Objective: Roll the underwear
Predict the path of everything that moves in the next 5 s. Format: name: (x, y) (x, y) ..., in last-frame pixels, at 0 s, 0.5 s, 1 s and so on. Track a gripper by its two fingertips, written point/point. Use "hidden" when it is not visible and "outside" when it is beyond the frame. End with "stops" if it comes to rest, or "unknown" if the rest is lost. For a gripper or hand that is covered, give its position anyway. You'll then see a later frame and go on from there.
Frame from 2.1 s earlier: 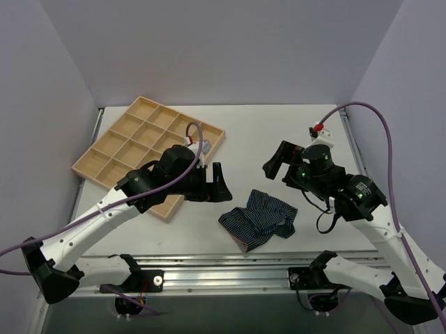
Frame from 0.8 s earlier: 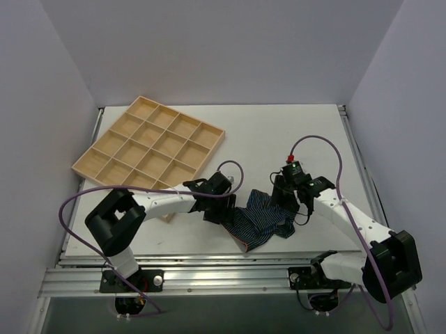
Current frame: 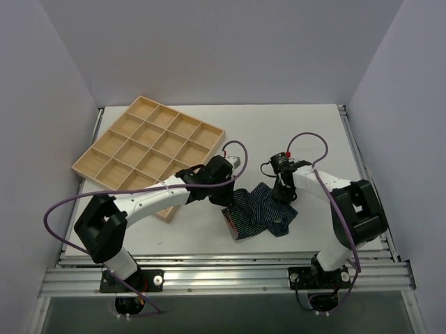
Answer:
dark striped underwear: (259, 212) (247, 198) (244, 195) (246, 195) (248, 195) (248, 195) (248, 195) (248, 195) (248, 195) (250, 187) (256, 167)
robot's left gripper: (233, 204)/(233, 204) (236, 198)/(236, 198) (259, 211)/(268, 216) (224, 191)/(235, 193) (206, 206)/(218, 207) (202, 214)/(214, 214) (204, 213)/(216, 213) (203, 211)/(215, 210) (209, 208)/(217, 208) (212, 205)/(212, 205) (214, 179)/(214, 179)
robot's right gripper: (276, 200)/(281, 202) (250, 162)/(256, 164) (283, 167)/(296, 174) (267, 187)/(280, 192) (274, 209)/(286, 216) (278, 217)/(288, 224) (277, 219)/(285, 224) (280, 220)/(284, 222) (280, 220)/(284, 222) (285, 215)/(288, 217) (293, 187)/(295, 189)

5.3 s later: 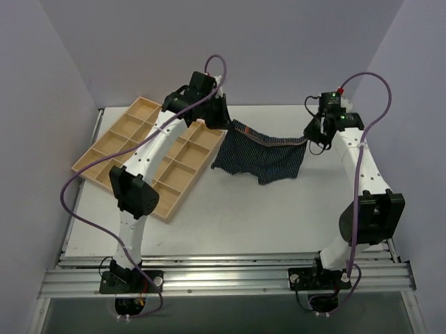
dark striped underwear: (261, 153) (269, 164) (261, 188) (263, 194) (263, 194) (265, 194) (267, 193) (266, 190) stops
robot's left gripper: (233, 128)/(233, 128) (231, 160)/(231, 160) (221, 211)/(221, 211) (211, 200)/(218, 199) (231, 198)/(240, 200) (241, 210)/(250, 211) (234, 199)/(243, 199) (239, 195)/(249, 197) (268, 218)/(277, 224) (281, 220)/(291, 228) (282, 227)/(290, 234)
robot's right gripper: (307, 135)/(310, 137) (310, 168)/(313, 170) (291, 206)/(297, 209) (290, 191)/(299, 199) (311, 178)/(320, 186) (313, 178)/(321, 185) (312, 183)/(318, 187) (313, 194)/(315, 196) (311, 196)/(313, 198) (313, 199)/(315, 201) (314, 199)/(316, 201)

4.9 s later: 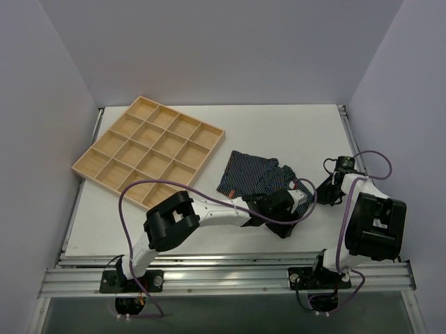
dark striped underwear: (266, 189) (271, 191) (281, 197) (288, 200) (286, 195) (279, 190) (272, 190) (270, 189) stops
robot's left gripper: (281, 226)/(290, 234) (287, 232)/(287, 232) (294, 236)/(294, 236) (291, 242)/(291, 242) (270, 220)/(270, 220) (252, 203)/(252, 203) (240, 207)/(240, 207) (225, 209)/(237, 208) (225, 199)/(238, 199) (235, 190)/(245, 190) (228, 197)/(237, 197)
robot's right gripper: (314, 199)/(316, 201) (317, 200)/(319, 202) (342, 194)/(345, 196) (341, 192)/(343, 194) (319, 167)/(322, 168) (289, 153)/(292, 154) (271, 156)/(273, 157) (264, 157)/(266, 158) (259, 156)/(263, 157) (271, 146)/(278, 148) (285, 174)/(290, 176)

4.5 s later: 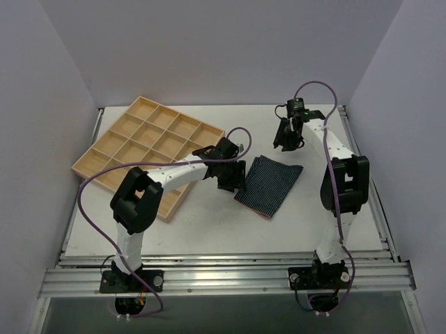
robot's left gripper: (234, 190)/(245, 190) (228, 198)/(237, 198) (227, 198)/(237, 198) (227, 198)/(236, 198) (227, 198)/(236, 198) (228, 199)/(236, 199) (228, 200)/(237, 200) (228, 200)/(237, 200) (228, 201)/(237, 201) (230, 195)/(244, 195) (235, 193)/(245, 193)
robot's right gripper: (274, 147)/(281, 150) (285, 175)/(290, 176) (289, 174)/(294, 175) (298, 174)/(303, 175) (301, 171)/(307, 173) (287, 183)/(292, 184) (283, 179)/(288, 180) (265, 208)/(270, 210) (268, 213)/(273, 214) (270, 191)/(277, 192) (302, 183)/(309, 187)

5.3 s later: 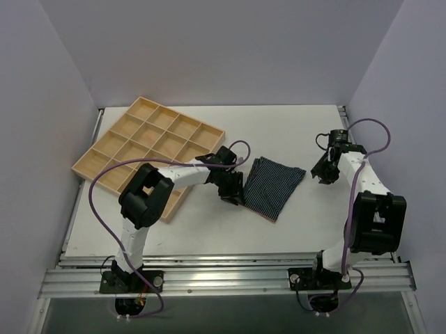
dark striped underwear: (272, 188) (272, 193) (265, 193) (262, 195) (260, 196) (260, 196) (260, 196) (260, 196) (259, 196) (254, 198) (249, 200)
robot's left gripper: (239, 204)/(244, 203) (253, 231)/(264, 231) (230, 195)/(243, 191) (215, 182)/(228, 177) (195, 167)/(207, 161) (184, 173)/(196, 166) (184, 174)/(196, 167) (184, 175)/(196, 168) (184, 175)/(196, 168) (189, 180)/(201, 173) (212, 195)/(224, 188)
robot's right gripper: (313, 177)/(319, 181) (309, 184)/(315, 188) (280, 173)/(286, 176) (279, 166)/(289, 168) (245, 211)/(256, 209) (246, 229)/(255, 226) (248, 225)/(257, 222) (252, 225)/(260, 222) (257, 223)/(262, 221) (246, 227)/(249, 226) (244, 234)/(247, 233)

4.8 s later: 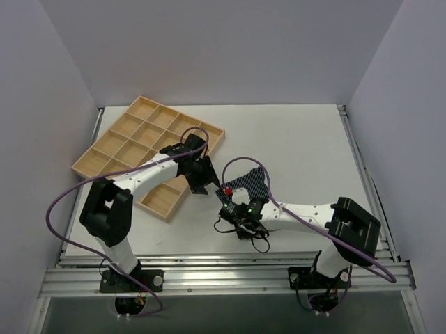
dark striped underwear: (249, 200) (249, 200) (249, 200) (245, 203) (235, 205) (236, 195) (235, 191) (234, 184) (232, 187) (230, 190) (229, 192)
robot's left gripper: (208, 193)/(219, 186) (217, 200)/(227, 194) (219, 202)/(228, 198) (218, 198)/(218, 198) (212, 190)/(212, 190) (219, 183)/(219, 183) (208, 175)/(208, 175) (228, 169)/(228, 169) (220, 164)/(220, 164) (216, 168)/(216, 168) (221, 172)/(221, 172)
robot's right gripper: (244, 234)/(247, 233) (242, 235)/(246, 234) (244, 236)/(248, 235) (238, 234)/(241, 233) (225, 230)/(228, 230) (231, 217)/(234, 217) (233, 210)/(236, 210) (236, 194)/(238, 195) (249, 188)/(251, 189) (236, 208)/(239, 208) (239, 218)/(241, 219)

